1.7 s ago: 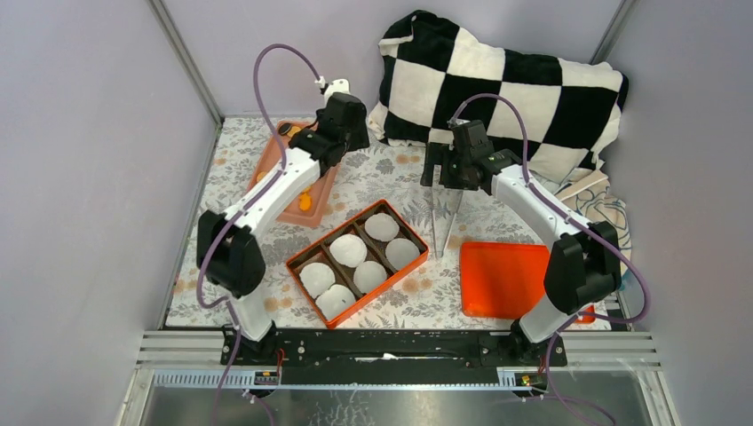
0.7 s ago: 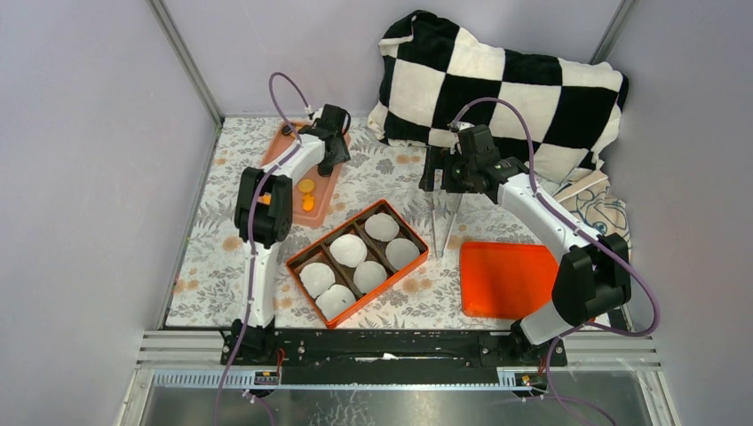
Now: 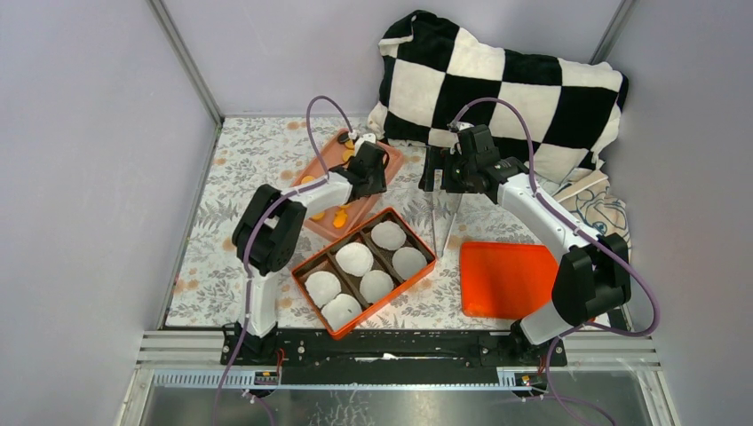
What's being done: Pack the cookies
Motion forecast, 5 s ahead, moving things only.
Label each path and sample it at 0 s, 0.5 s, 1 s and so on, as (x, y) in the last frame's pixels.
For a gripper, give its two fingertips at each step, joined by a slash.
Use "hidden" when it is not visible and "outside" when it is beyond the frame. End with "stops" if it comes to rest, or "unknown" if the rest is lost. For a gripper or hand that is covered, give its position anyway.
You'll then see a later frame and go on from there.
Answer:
pink cookie tray: (344, 185) (342, 195) (341, 201) (341, 201) (349, 192) (364, 173) (369, 161) stops
orange box with white paper cups: (364, 273) (364, 274) (365, 275) (365, 275) (365, 275) (365, 275) (363, 276) (356, 280) (352, 282) (352, 282) (346, 274)
round yellow cookie: hidden hidden (358, 177) (358, 177) (359, 173) (363, 165) (369, 153) stops
round black cookie: hidden hidden (368, 206) (368, 206) (371, 200) (376, 187) (378, 175) stops
robot's left gripper: (369, 191)/(380, 189) (365, 208)/(375, 206) (316, 227)/(328, 221) (275, 248)/(281, 241) (295, 239)/(296, 238) (304, 203)/(305, 203) (301, 183)/(302, 183) (318, 169)/(318, 169) (335, 211)/(336, 210) (323, 261)/(324, 260) (320, 255)/(322, 254)
robot's right gripper: (420, 186)/(450, 186) (418, 187)/(446, 188) (414, 190)/(442, 191) (410, 191)/(436, 192) (410, 193)/(436, 194) (414, 213)/(440, 215) (408, 244)/(432, 246) (395, 268)/(419, 268) (396, 231)/(424, 226) (406, 224)/(436, 220) (408, 230)/(438, 226)

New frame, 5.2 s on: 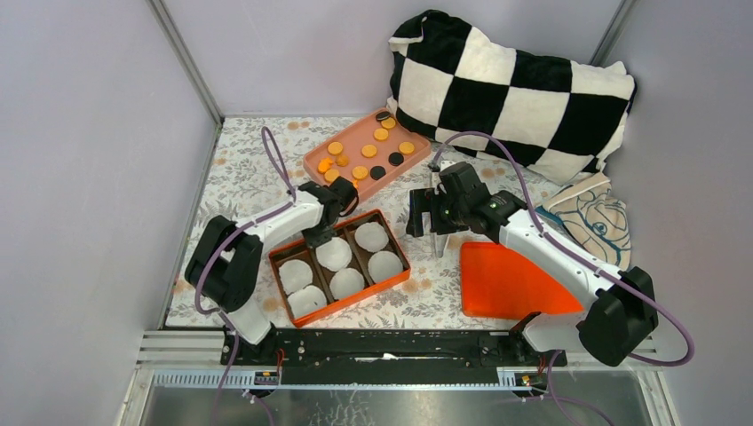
orange box with white paper cups: (340, 267) (334, 259) stops
robot's left gripper: (311, 245)/(313, 245) (309, 227)/(311, 226) (317, 216)/(319, 215) (365, 231)/(367, 230) (375, 249)/(376, 249) (380, 266)/(381, 266) (387, 167)/(389, 166) (381, 173)/(383, 173) (381, 167)/(383, 166) (375, 162)/(377, 161) (373, 182)/(376, 181)
robot's right gripper: (408, 230)/(437, 226) (403, 231)/(432, 228) (404, 212)/(435, 208) (444, 228)/(475, 228) (441, 232)/(473, 234) (434, 224)/(465, 225) (425, 193)/(456, 194) (431, 208)/(462, 208) stops

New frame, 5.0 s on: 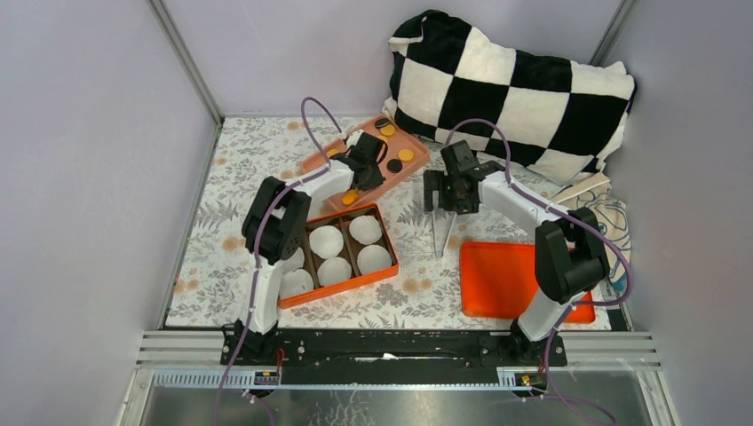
pink cookie tray: (365, 164) (372, 173) stops
orange box with white paper cups: (331, 255) (333, 266) stops
metal tongs: (444, 218) (445, 222) (443, 224) (442, 224) (445, 227) (429, 208) (399, 186) (401, 182) (402, 183) (406, 183) (409, 173)
robot's left gripper: (373, 185)/(376, 184) (377, 198)/(379, 198) (375, 203)/(378, 203) (371, 205)/(374, 204) (372, 207)/(375, 206) (373, 194)/(376, 193) (359, 184)/(363, 183) (360, 189)/(363, 188) stops
robot's right gripper: (427, 211)/(457, 212) (432, 235)/(462, 236) (431, 235)/(461, 235) (432, 241)/(451, 241) (446, 256)/(454, 255) (423, 206)/(431, 205) (403, 199)/(410, 196) (403, 203)/(419, 195) (403, 203)/(414, 199) (411, 199)/(421, 195) (411, 191)/(421, 187)

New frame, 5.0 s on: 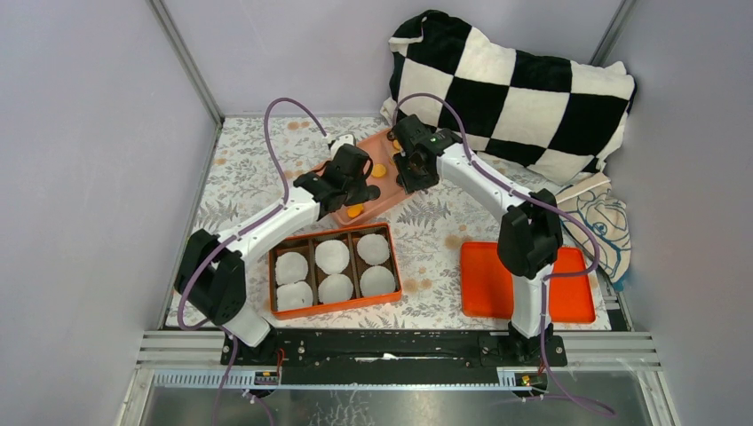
metal tongs: (409, 172) (405, 197) (399, 200) (391, 198) (375, 198) (346, 240) (335, 265) (335, 280) (342, 284) (341, 284) (334, 282)
round yellow cookie: (378, 171) (375, 174) (374, 176) (368, 172) (349, 167) (308, 219) (297, 250) (292, 266) stops
robot's left gripper: (362, 194)/(365, 193) (355, 190)/(358, 189) (348, 191)/(351, 190) (337, 186)/(341, 185) (297, 181)/(302, 178) (294, 181)/(298, 178) (286, 179)/(291, 175) (285, 179)/(290, 175) (287, 180)/(291, 176) (290, 183)/(294, 180) (293, 188)/(297, 185)
robot's right gripper: (410, 193)/(421, 189) (405, 218)/(416, 214) (399, 221)/(410, 217) (401, 217)/(411, 213) (394, 208)/(405, 203) (356, 279)/(364, 269) (349, 294)/(356, 284) (341, 295)/(351, 281) (341, 290)/(354, 272) (348, 297)/(361, 277) (344, 294)/(355, 276)

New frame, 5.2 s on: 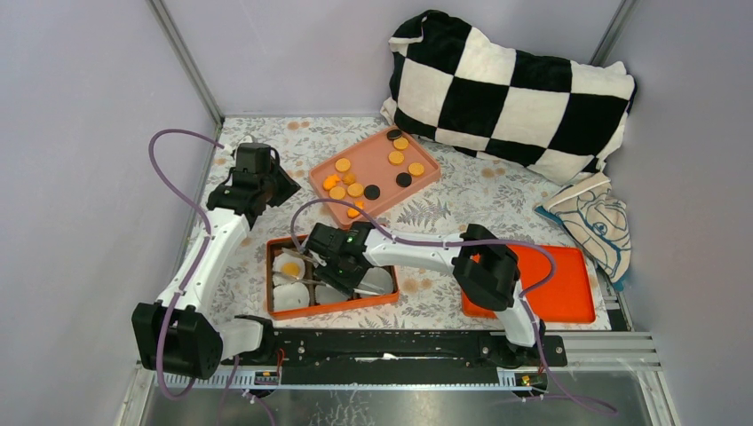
metal tongs: (332, 281) (331, 270) (344, 242) (371, 216) (385, 205) (403, 208) (423, 206) (429, 205) (429, 206) (431, 180) (409, 188)
round yellow cookie: (289, 269) (288, 271) (289, 262) (291, 251) stops
robot's left gripper: (293, 189)/(298, 185) (295, 189)/(299, 186) (294, 187)/(298, 184) (294, 187)/(298, 184) (295, 187)/(299, 184) (298, 188)/(303, 185) (304, 189)/(308, 186) (308, 193)/(312, 190) stops
robot's right gripper: (347, 294)/(356, 280) (345, 286)/(352, 275) (348, 259)/(355, 250) (372, 219)/(380, 212) (382, 215)/(397, 204) (393, 223)/(416, 209) (420, 212)/(446, 202) (418, 219)/(443, 213) (427, 222)/(437, 220) (425, 189)/(438, 186) (410, 198)/(424, 194)

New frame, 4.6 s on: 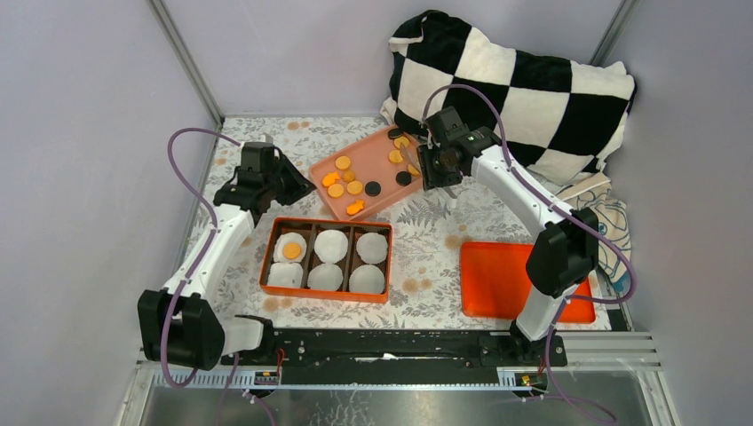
metal tongs: (429, 173) (404, 192) (398, 205) (397, 204) (396, 201) (396, 199) (380, 208) (368, 238) (362, 257) (364, 239) (373, 214)
round black cookie: (372, 188) (372, 188) (374, 186) (373, 183) (373, 181) (375, 182) (348, 188) (332, 223) (332, 249) stops
robot's right gripper: (425, 188)/(438, 186) (402, 205)/(416, 200) (395, 224)/(408, 217) (398, 220)/(411, 213) (400, 221)/(413, 214) (393, 216)/(404, 210) (385, 213)/(396, 206) (369, 267)/(379, 257) (368, 271)/(377, 261) (366, 261)/(376, 250) (382, 215)/(396, 205)

